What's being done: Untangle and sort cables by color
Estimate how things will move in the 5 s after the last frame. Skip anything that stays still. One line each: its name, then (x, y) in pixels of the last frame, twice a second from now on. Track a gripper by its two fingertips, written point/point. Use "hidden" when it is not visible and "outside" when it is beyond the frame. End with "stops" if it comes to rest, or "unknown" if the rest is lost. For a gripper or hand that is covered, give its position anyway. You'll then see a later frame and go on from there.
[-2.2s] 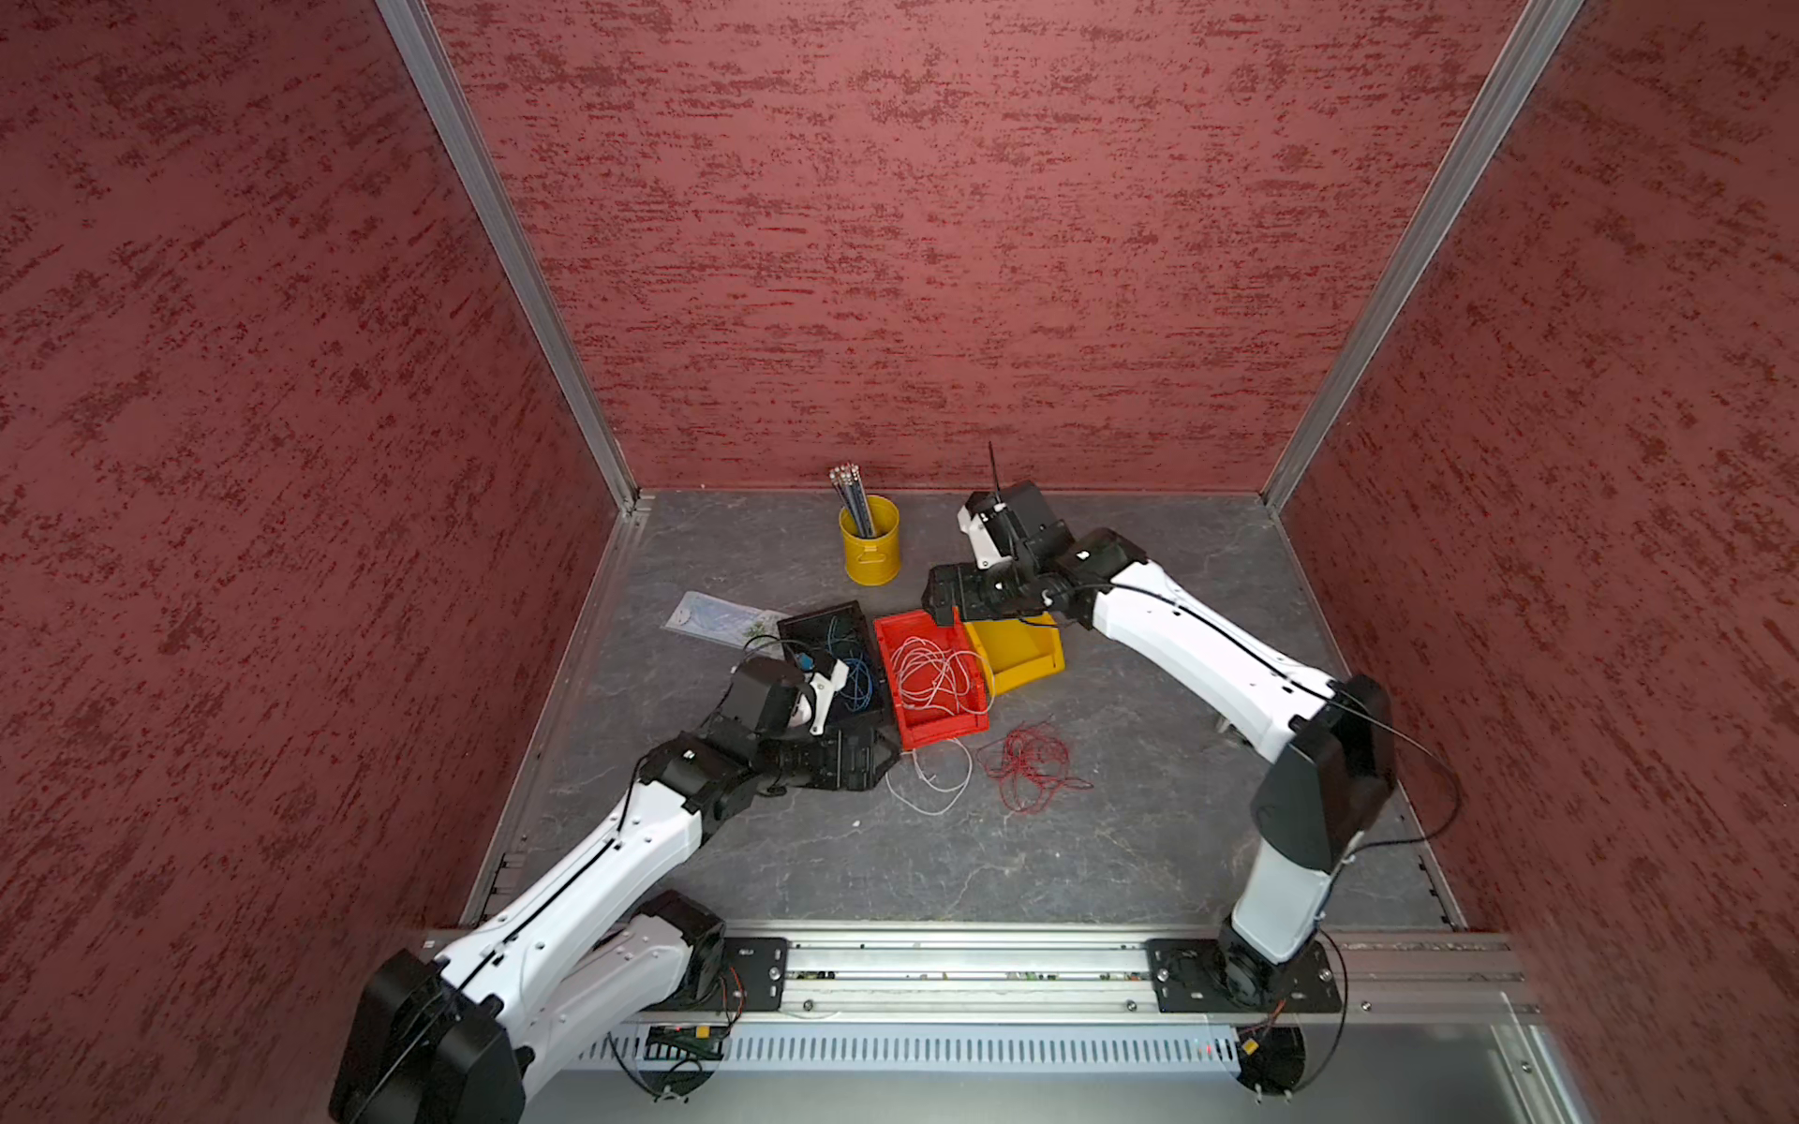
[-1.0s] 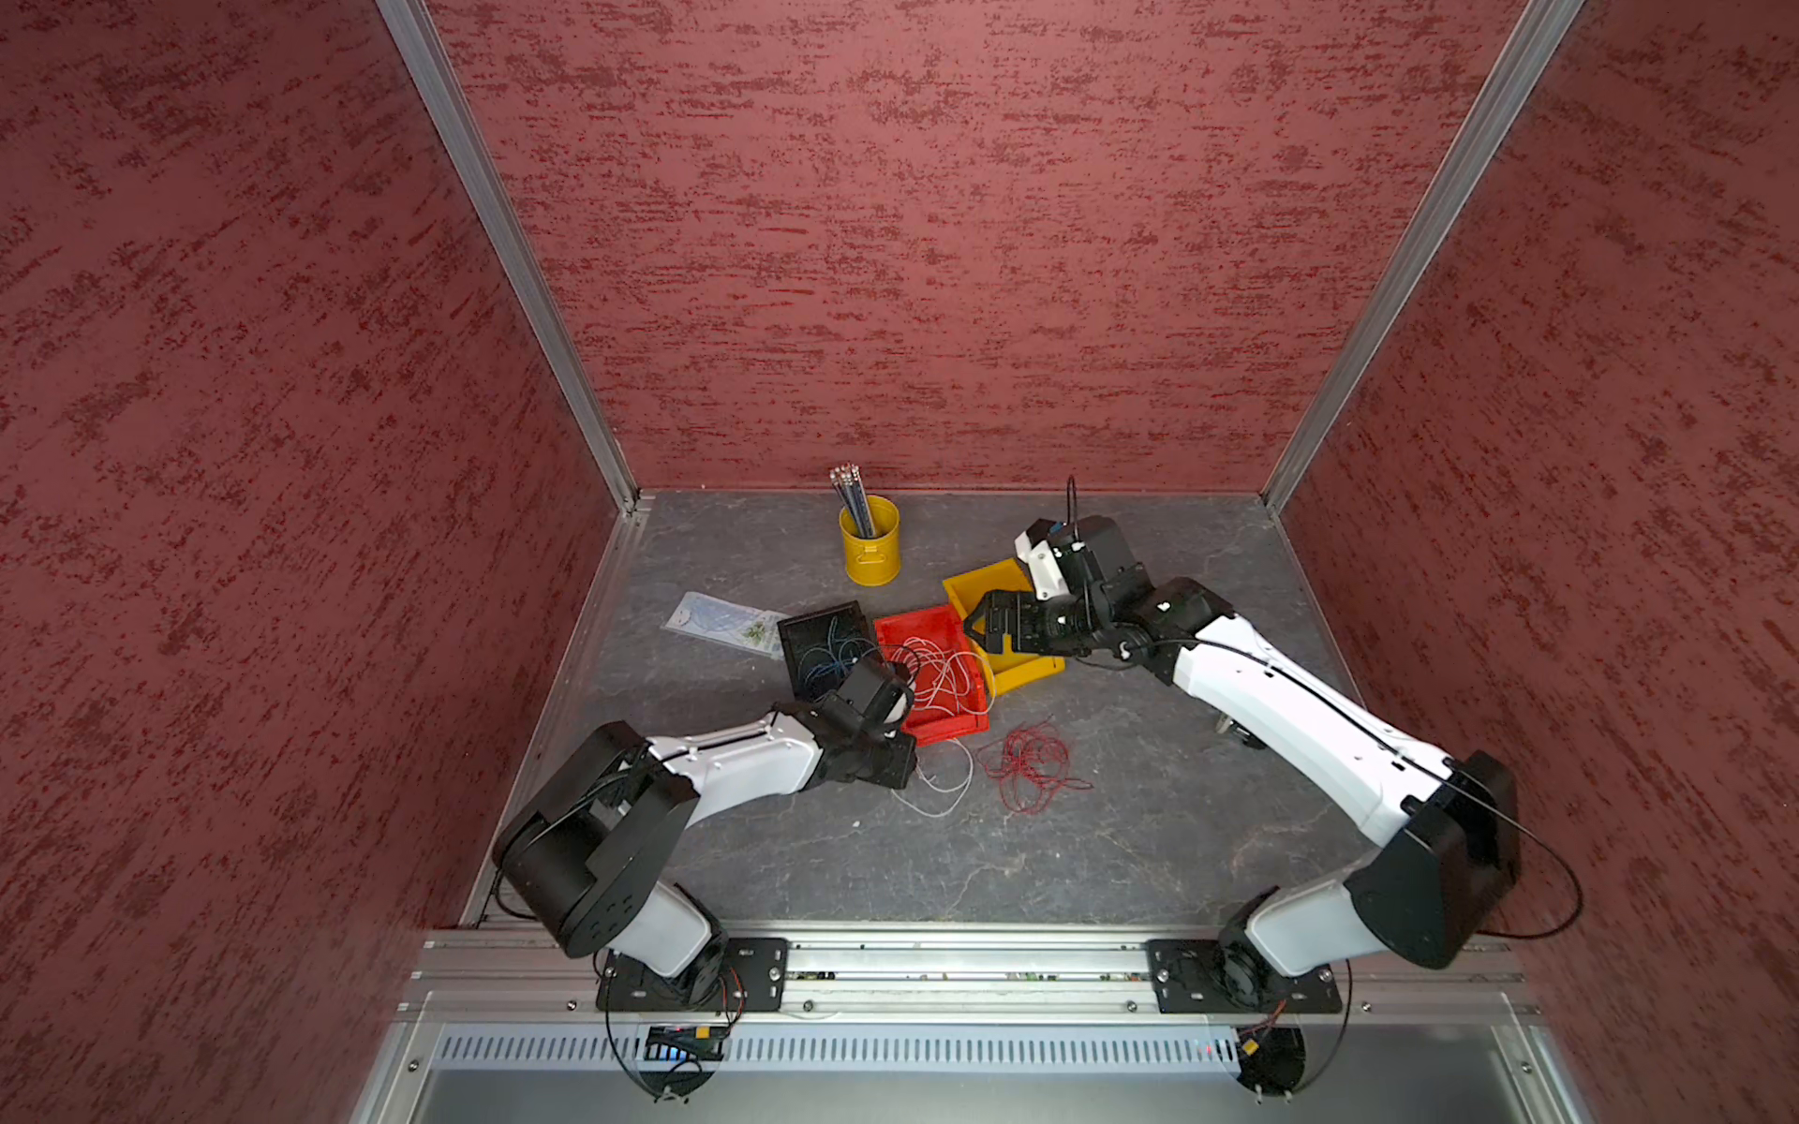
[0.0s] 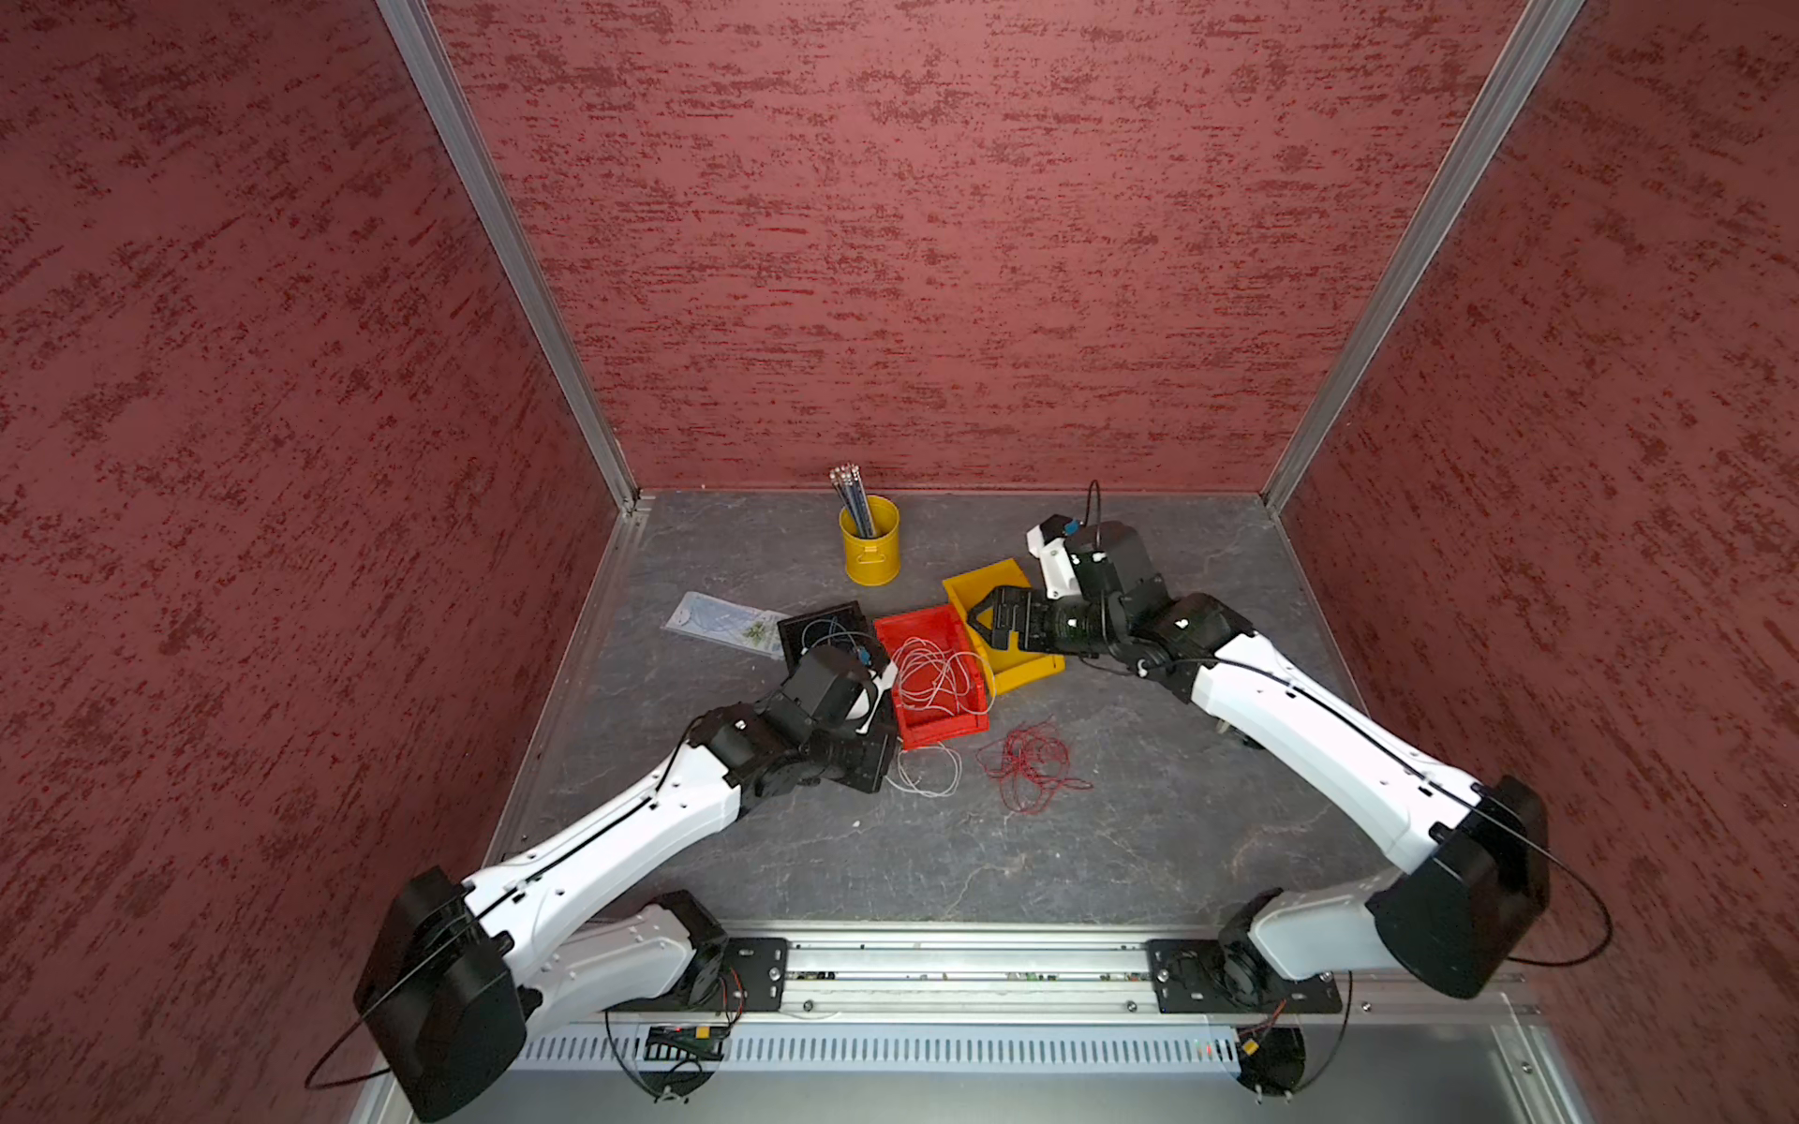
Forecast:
white cable: (922, 770) (925, 728) (956, 635) (938, 618) (936, 628) (936, 656) (939, 675) stops
robot's left gripper: (891, 754)/(891, 754) (913, 651)/(914, 651) (922, 555)/(923, 555) (885, 535)/(886, 535) (903, 551)/(903, 551) (908, 598)/(908, 598) (919, 642)/(920, 642) (907, 643)/(925, 650) (907, 615)/(939, 626) (980, 605)/(1019, 628) (984, 659)/(1018, 671)
robot's right gripper: (971, 615)/(1029, 622) (989, 604)/(1047, 606) (1009, 594)/(1068, 600) (1016, 593)/(1075, 601) (1012, 596)/(1069, 606) (1007, 599)/(1063, 610) (1007, 601)/(1063, 613) (1009, 602)/(1065, 613) (1011, 604)/(1067, 616) (1038, 656)/(1099, 669) (1052, 728)/(1114, 742)

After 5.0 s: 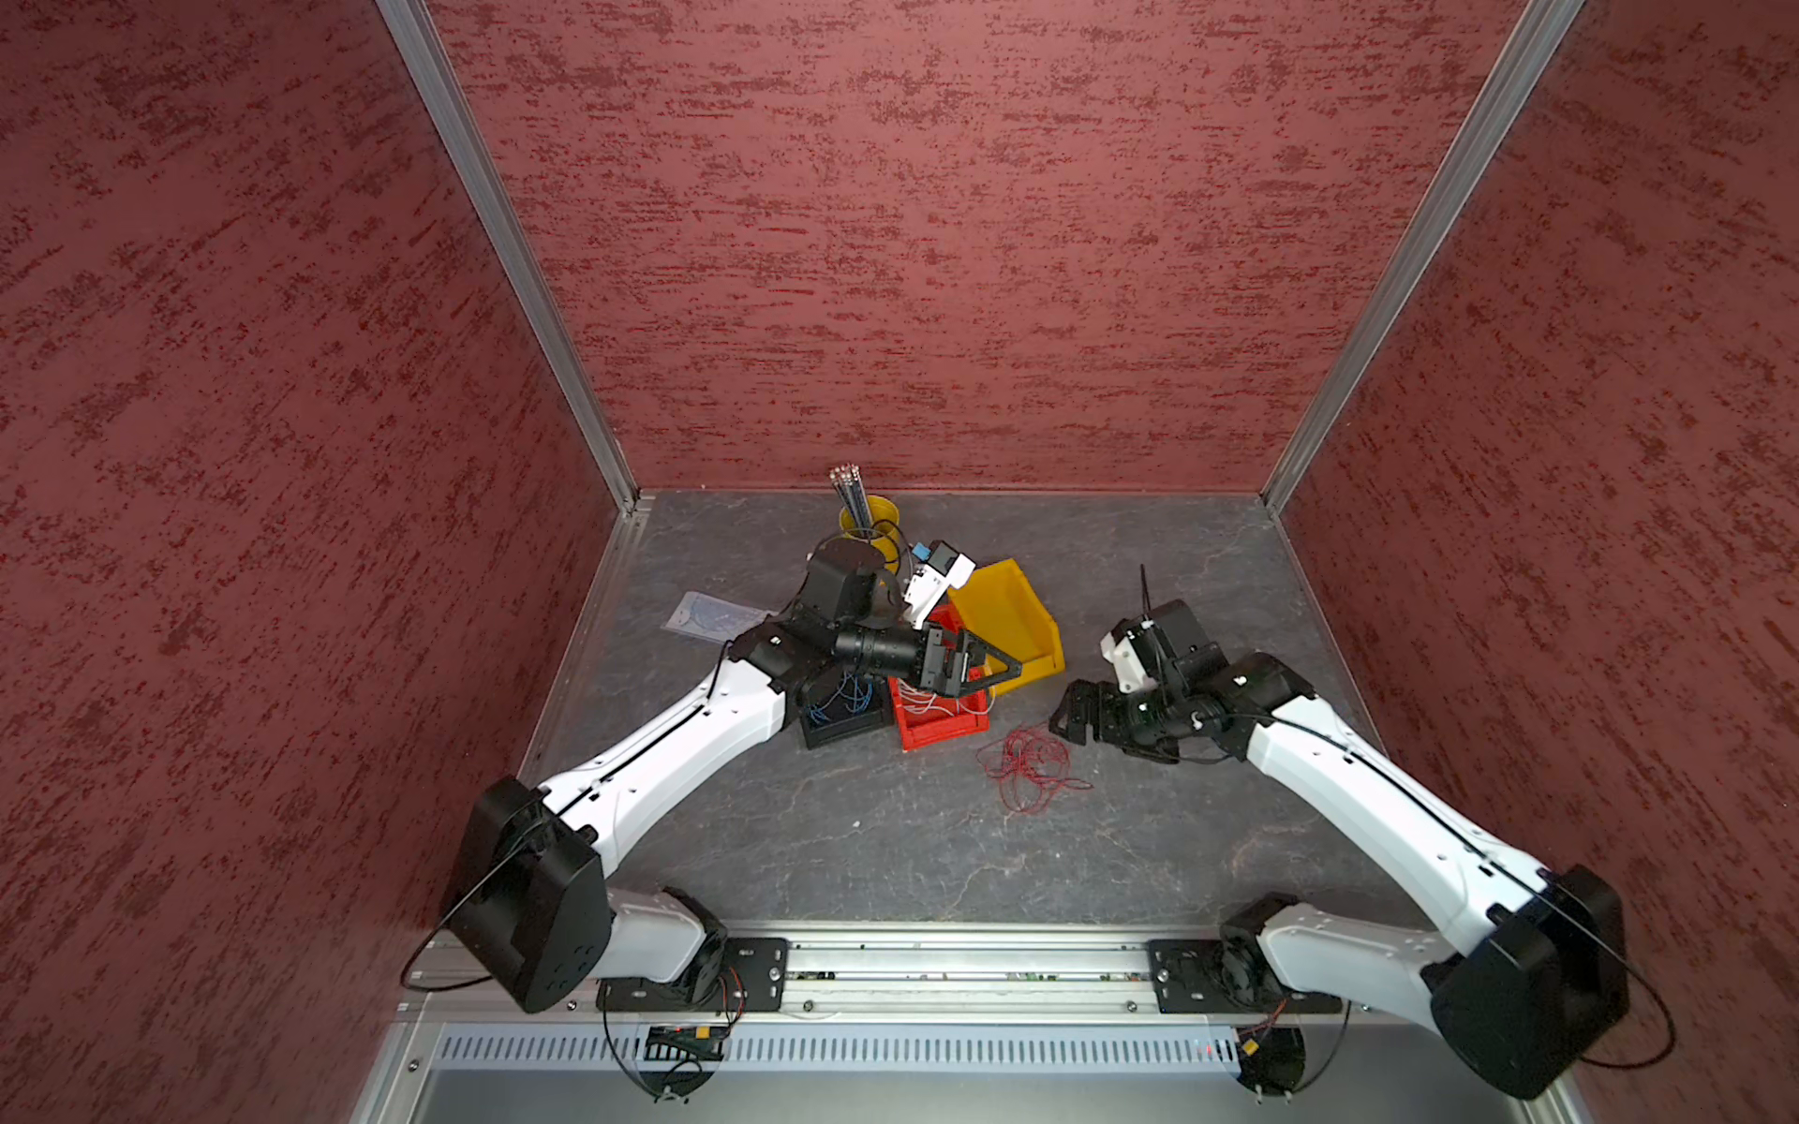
short red cable: (1032, 756) (1032, 756) (1032, 756) (1030, 755) (1031, 749) (1036, 739) (1042, 712) (1055, 621) (1018, 595) (1000, 611) (992, 617)
robot's left gripper: (985, 657)/(1019, 670) (940, 669)/(981, 668) (922, 690)/(965, 680) (906, 686)/(950, 674) (896, 692)/(938, 678) (887, 694)/(929, 679) (893, 683)/(931, 682) (913, 666)/(947, 685) (897, 661)/(937, 670) (885, 666)/(924, 658) (880, 672)/(918, 658)
robot's right gripper: (1052, 726)/(1114, 741) (1045, 751)/(1079, 759) (1027, 750)/(1057, 758) (1011, 730)/(1038, 736) (1001, 738)/(1027, 742) (1013, 733)/(1013, 733) (1069, 679)/(1070, 679) (1094, 608)/(1095, 608) (1014, 593)/(1015, 594) (998, 601)/(999, 601) (979, 589)/(994, 591)

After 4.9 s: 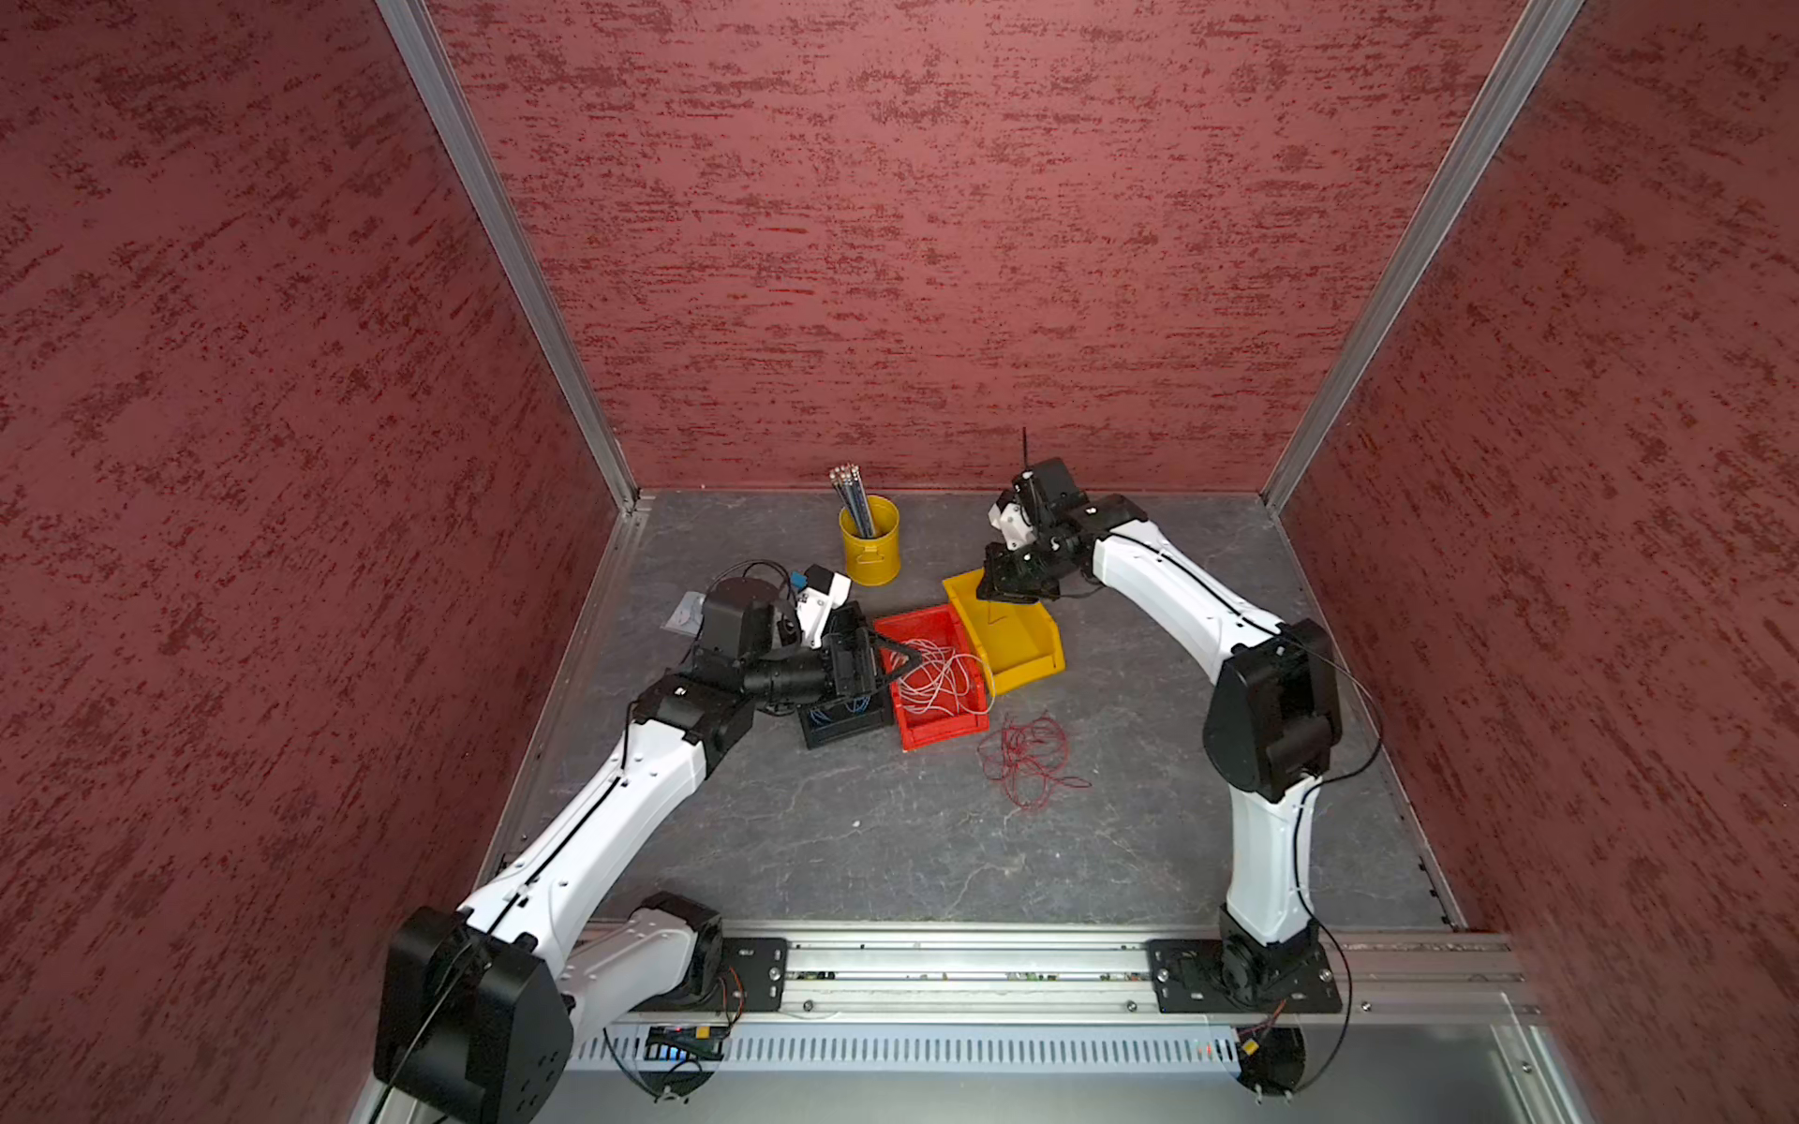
red cable: (1034, 759) (1034, 759) (1034, 759) (1034, 760) (1034, 762) (1034, 762) (1034, 762) (1035, 762) (1037, 762) (1045, 694) (1045, 643)
red cable: (1032, 756) (1032, 756) (1032, 756) (1032, 756) (1032, 756) (1032, 756) (1032, 756) (1032, 756) (1032, 756) (1042, 687) (1042, 640)
robot's left gripper: (880, 672)/(918, 658) (880, 672)/(918, 659) (919, 686)/(956, 692) (926, 686)/(962, 703) (922, 683)/(958, 701) (921, 683)/(957, 700) (916, 687)/(954, 702) (891, 688)/(934, 700) (877, 691)/(921, 702) (910, 692)/(949, 714) (956, 644)/(992, 665)
robot's right gripper: (982, 591)/(990, 592) (990, 596)/(1016, 599) (1037, 707)/(1062, 709) (1028, 738)/(1052, 736) (1024, 742)/(1048, 739) (1026, 753)/(1049, 754) (1032, 729)/(1060, 748) (1036, 731)/(1058, 755) (1040, 743)/(1040, 744) (1064, 669)/(1065, 670) (1071, 623)/(1072, 623)

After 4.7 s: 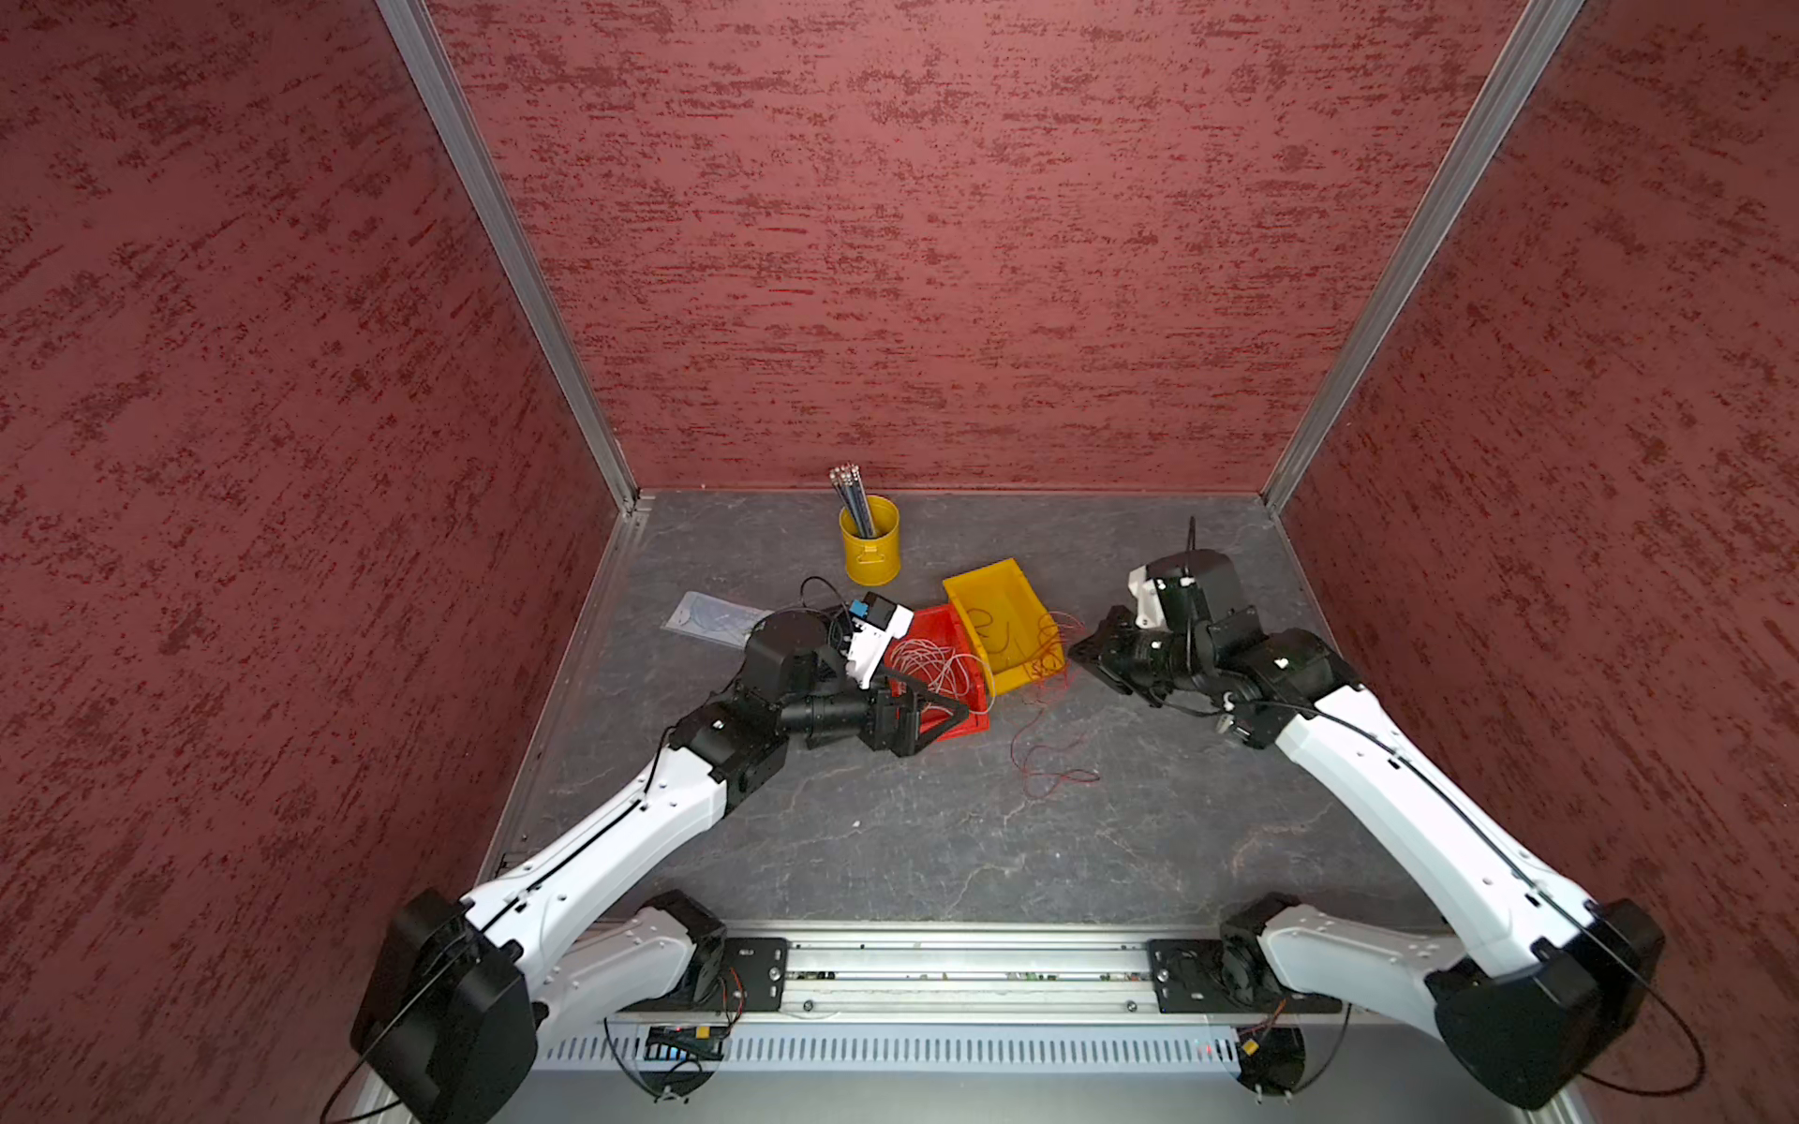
red cable: (1048, 669) (1043, 629) (1044, 632) (1045, 634) (1052, 651) (1068, 702) (1055, 639) (1088, 694) (1076, 715) (1068, 767) (1068, 767)
red cable: (1046, 660) (1040, 629) (1041, 632) (1042, 634) (1049, 651) (1065, 702) (1049, 646) (1085, 708) (1069, 727) (1062, 762) (1062, 762)
robot's left gripper: (928, 688)/(966, 712) (978, 605)/(1012, 625) (1020, 584)/(1045, 601) (1037, 599)/(1042, 602) (1070, 595)/(1070, 595) (1083, 577)/(1083, 578) (1079, 554)/(1080, 554) (1100, 547)/(1100, 547) (1070, 515)/(1070, 515) (1011, 553)/(1011, 553) (995, 564)/(1000, 565)
robot's right gripper: (1073, 652)/(1074, 653) (1065, 622)/(1066, 622) (1058, 630)/(1060, 630) (1057, 631)/(1058, 631) (1079, 661)/(1098, 668) (1106, 678)/(1144, 696) (1074, 644)/(1119, 649) (1067, 657)/(1090, 653) (1095, 674)/(1107, 675) (1096, 642)/(1153, 652) (1104, 633)/(1162, 649)

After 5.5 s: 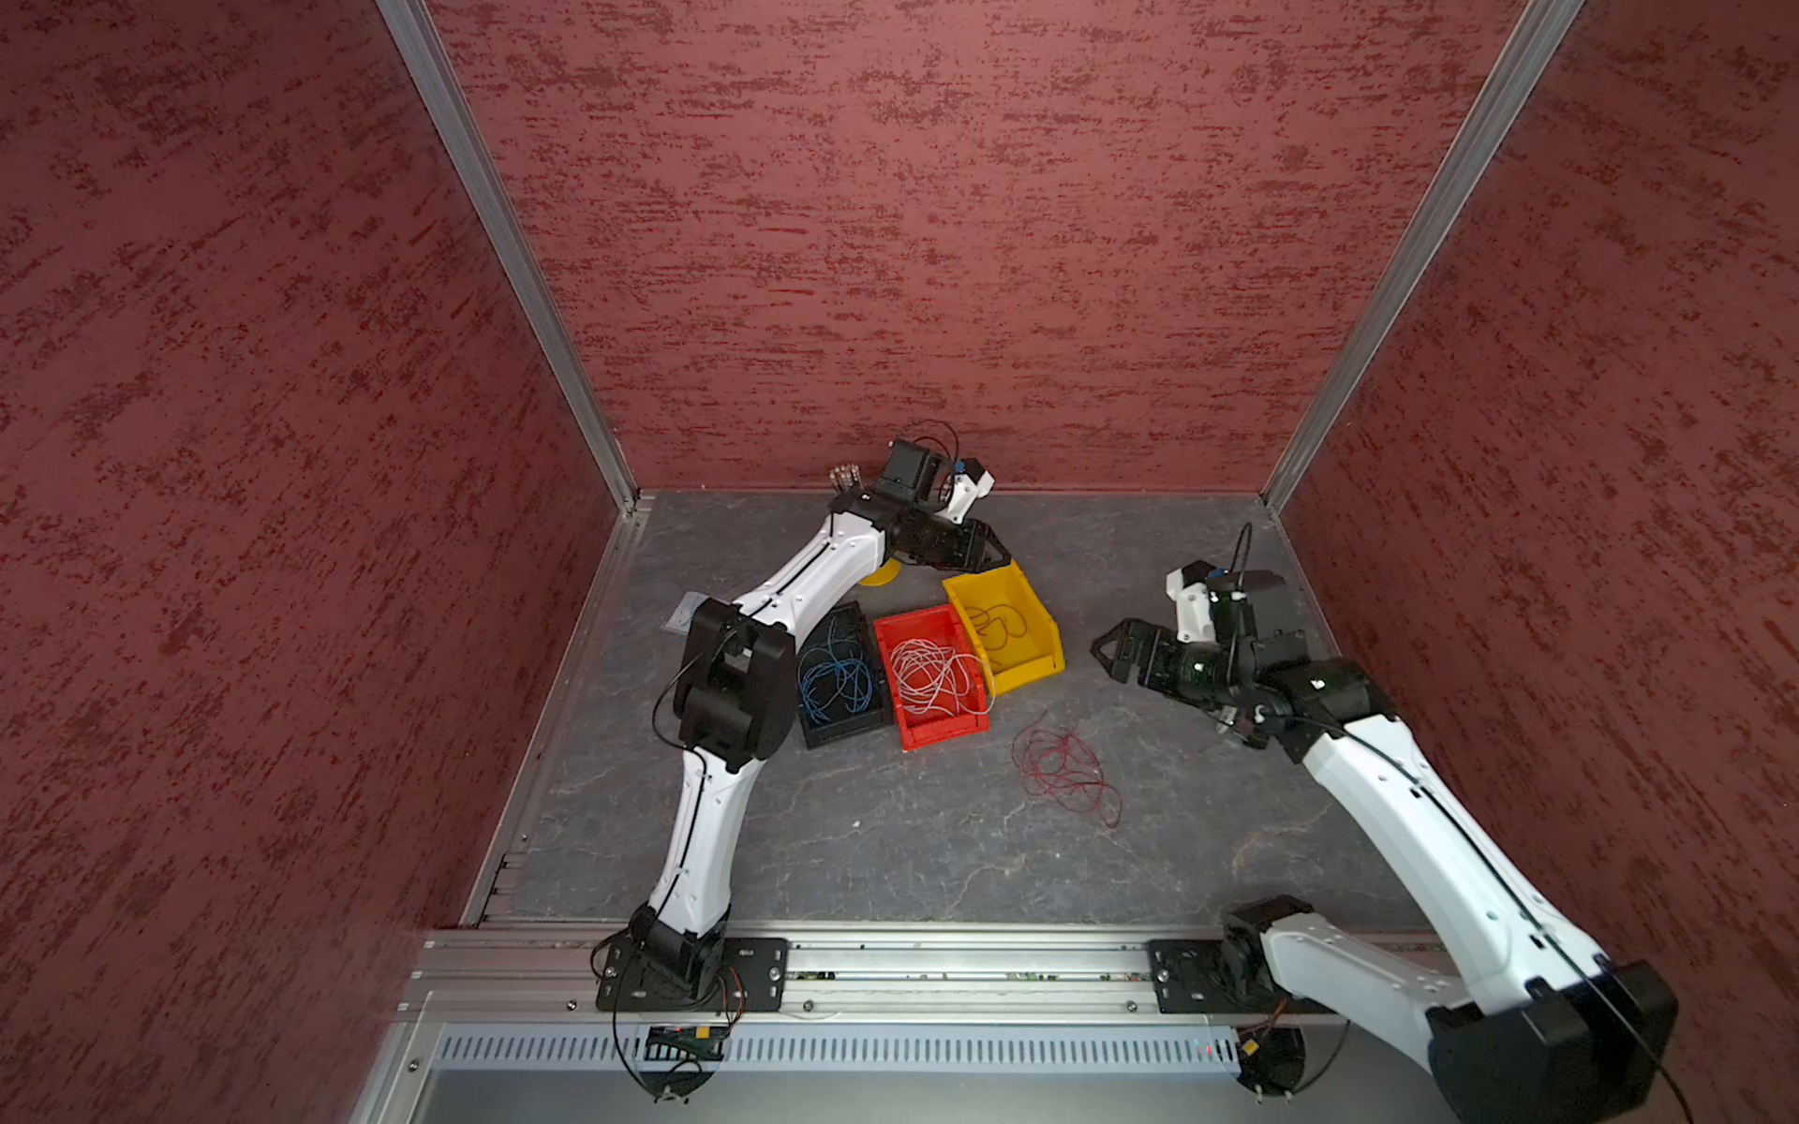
red cable: (1068, 767) (1068, 767) (1068, 767) (1068, 767) (1072, 749) (1082, 701) (1096, 663) (1105, 656) (1124, 656) (1174, 649) (1187, 649)
red cable: (1062, 762) (1062, 762) (1062, 762) (1062, 762) (1066, 744) (1077, 694) (1089, 656) (1095, 652) (1076, 659) (1029, 650) (1006, 631)
robot's left gripper: (990, 557)/(1009, 558) (967, 590)/(1010, 596) (947, 658)/(987, 639) (937, 677)/(977, 652) (945, 660)/(980, 638) (1004, 624)/(1035, 647) (1047, 622)/(1076, 662) (1080, 644)/(1091, 657) (1058, 662)/(1059, 663) (1016, 666)/(1017, 666) (995, 615)/(995, 616)
robot's right gripper: (1093, 648)/(1152, 668) (1087, 725)/(1123, 741) (1072, 791)/(1108, 803) (1085, 804)/(1102, 807) (1107, 731)/(1108, 731) (1123, 653)/(1125, 653) (1132, 648)/(1133, 648) (1136, 642)/(1137, 643) (1165, 648)/(1166, 648) (1261, 636)/(1262, 637) (1209, 657)/(1210, 657)

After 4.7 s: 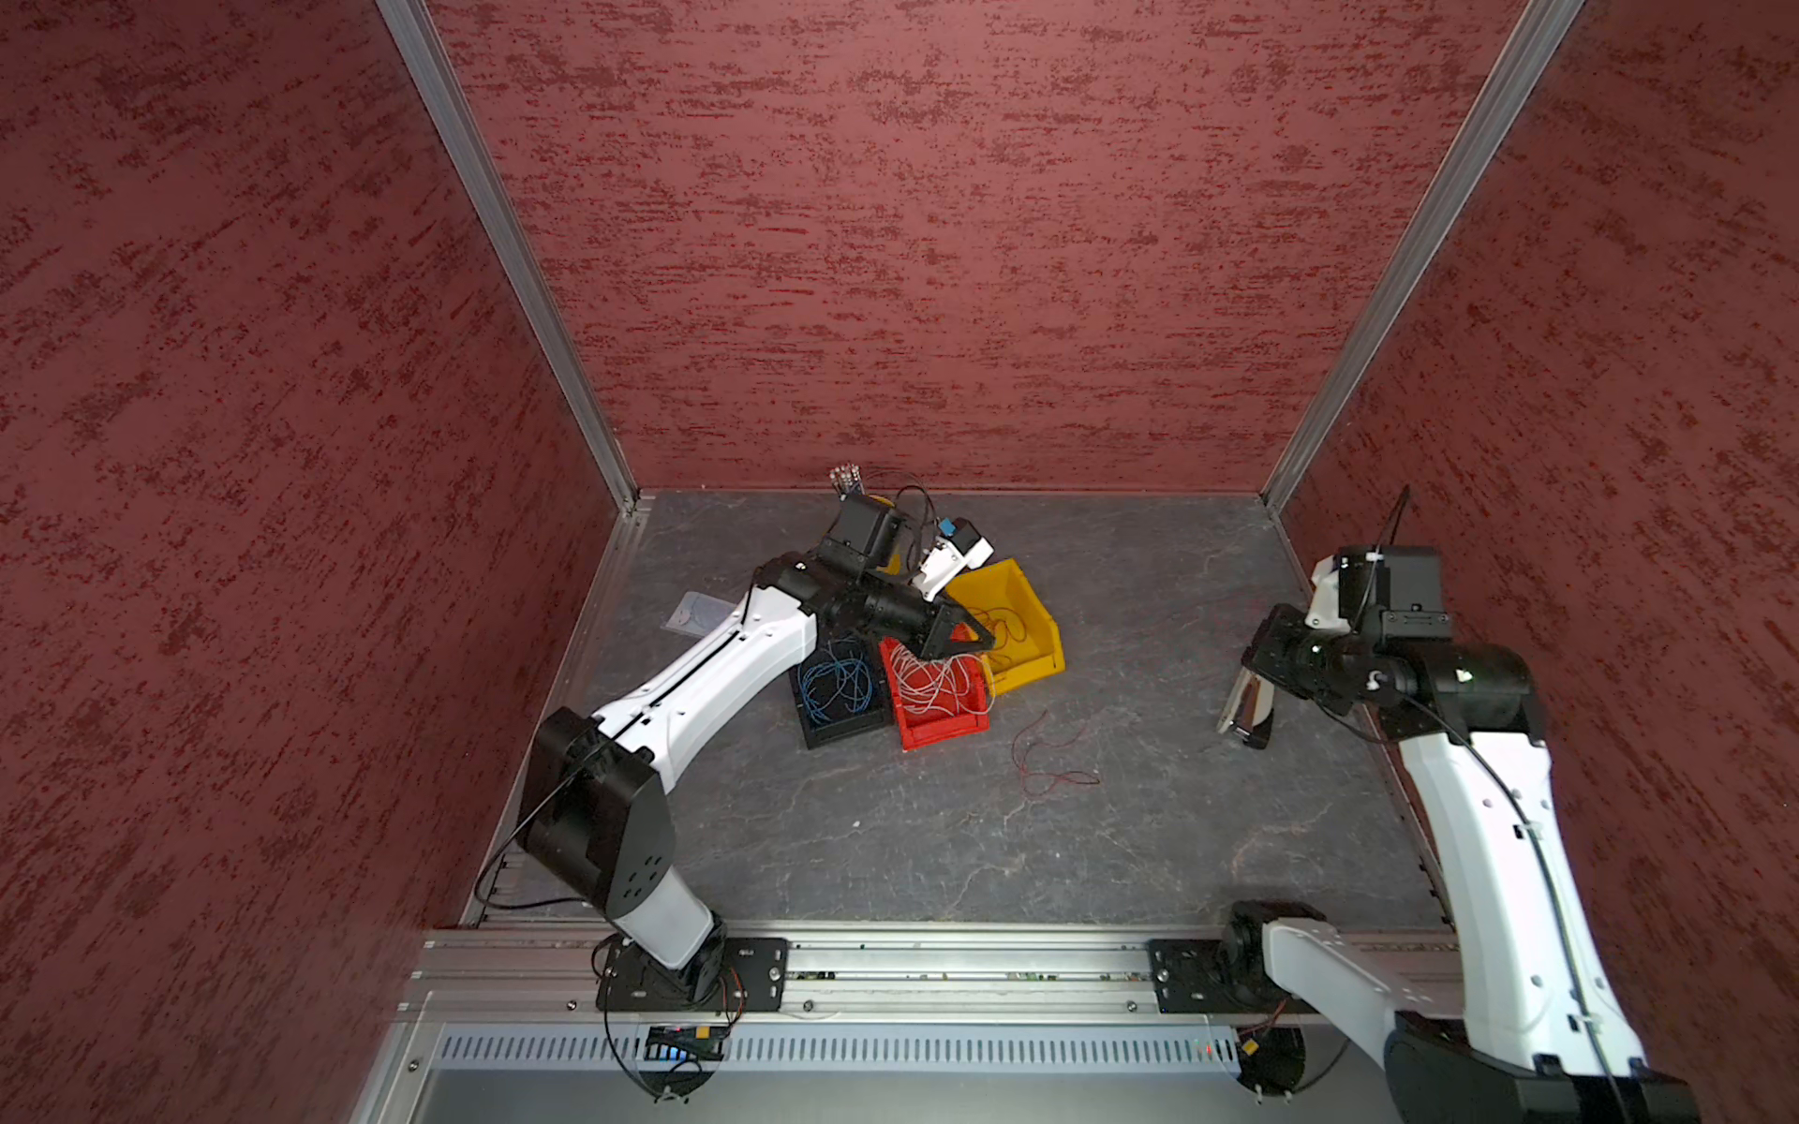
red cable: (1200, 643) (1178, 652) (1172, 652) (1166, 652) (1164, 652) (1161, 652) (1158, 649) (1155, 646) (1108, 607) (1061, 567) (1020, 573)
robot's left gripper: (992, 643)/(992, 643) (1009, 594)/(1009, 594) (1012, 577)/(1012, 577) (1010, 584)/(1013, 584) (1008, 578)/(1020, 579) (990, 570)/(1028, 571) (982, 586)/(1028, 587) (971, 600)/(1026, 617) (966, 571)/(1023, 592) (938, 565)/(978, 558) (895, 593)/(923, 575)
robot's right gripper: (1253, 649)/(1255, 650) (1193, 656)/(1194, 657) (1190, 655)/(1191, 656) (1186, 655)/(1188, 656) (1185, 655)/(1186, 656) (1183, 656)/(1184, 657) (1179, 651)/(1180, 652) (1174, 644)/(1175, 645) (1166, 628)/(1167, 629) (1103, 574)/(1103, 575) (1020, 586)/(1020, 587)

